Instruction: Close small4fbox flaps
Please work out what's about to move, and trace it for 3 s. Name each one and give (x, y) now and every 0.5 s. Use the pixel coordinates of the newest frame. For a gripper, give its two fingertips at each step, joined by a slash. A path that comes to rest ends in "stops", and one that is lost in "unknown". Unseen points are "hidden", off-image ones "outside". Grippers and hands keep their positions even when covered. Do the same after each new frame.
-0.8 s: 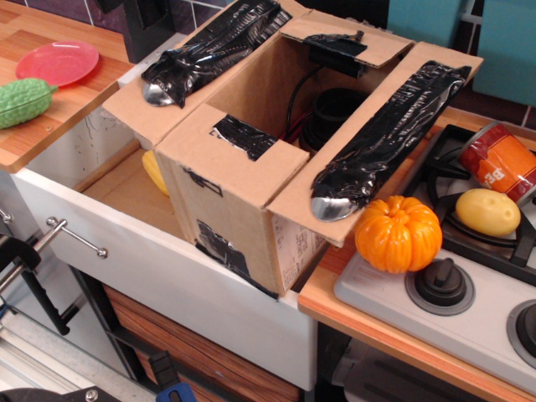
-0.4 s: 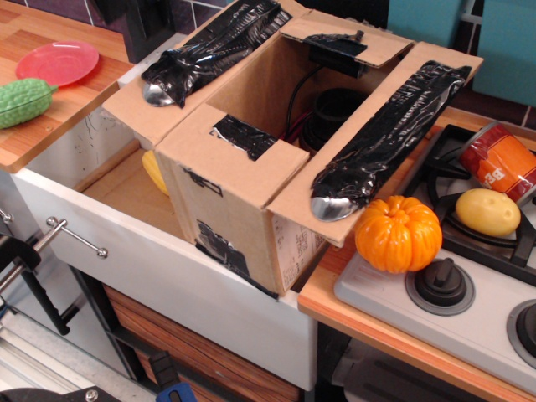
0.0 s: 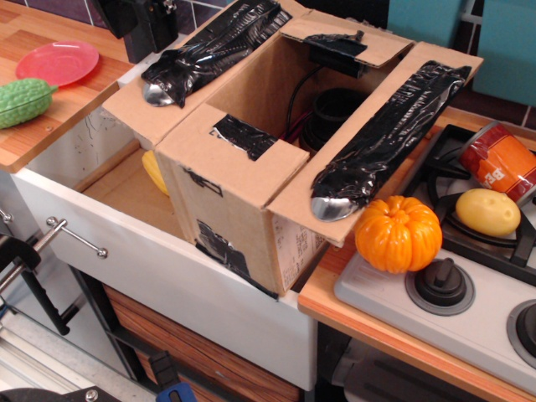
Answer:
cardboard box with taped flaps: (285, 138) (285, 138) (286, 137) (295, 139) (300, 141) (296, 140) (292, 139)
black robot gripper: (119, 37)/(160, 49) (120, 70)/(161, 75) (141, 60)/(185, 60) (153, 65)/(205, 70) (175, 93)/(232, 98) (171, 109)/(224, 116) (166, 126)/(216, 134)

